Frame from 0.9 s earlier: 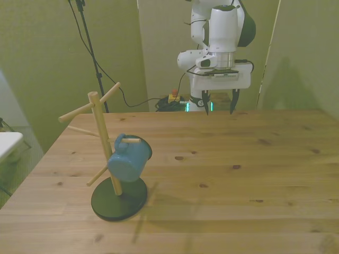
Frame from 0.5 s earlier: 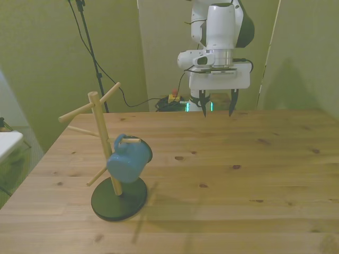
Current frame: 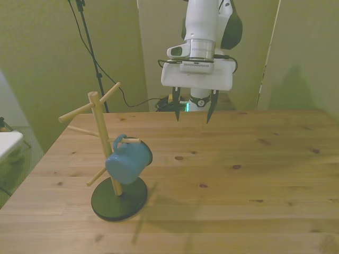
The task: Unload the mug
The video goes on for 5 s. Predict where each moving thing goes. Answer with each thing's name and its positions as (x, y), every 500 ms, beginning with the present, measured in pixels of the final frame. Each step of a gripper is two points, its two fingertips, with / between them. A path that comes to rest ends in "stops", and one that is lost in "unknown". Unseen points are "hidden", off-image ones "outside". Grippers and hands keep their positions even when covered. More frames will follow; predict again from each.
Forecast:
blue mug: (129, 160) (129, 160) (129, 160) (129, 160) (129, 158) (129, 159) (129, 160) (131, 158) (136, 153) (139, 148) (140, 144)
gripper: (180, 118)/(206, 121) (159, 129)/(188, 134) (147, 139)/(177, 148) (140, 151)/(169, 161) (129, 158)/(157, 171) (128, 162)/(156, 175) (137, 167)/(151, 173) (145, 170)/(147, 171) (148, 168)/(148, 168) (157, 155)/(157, 155) (158, 152)/(158, 152)

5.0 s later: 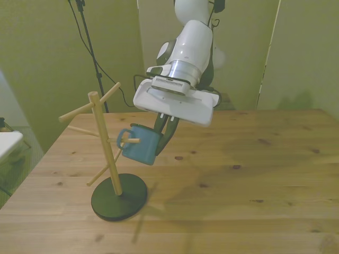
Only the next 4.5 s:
blue mug: (140, 144) (150, 146) (170, 152) (185, 144) (193, 145) (191, 153) (186, 156) (184, 158) (183, 159) (181, 159)
gripper: (158, 152)/(158, 152) (168, 153)/(168, 153) (190, 158)/(190, 158) (243, 156)/(243, 156) (205, 140)/(205, 140) (206, 153)/(206, 153) (200, 157)/(200, 157) (198, 160)/(198, 160) (190, 159)/(197, 159) (190, 139)/(209, 139)

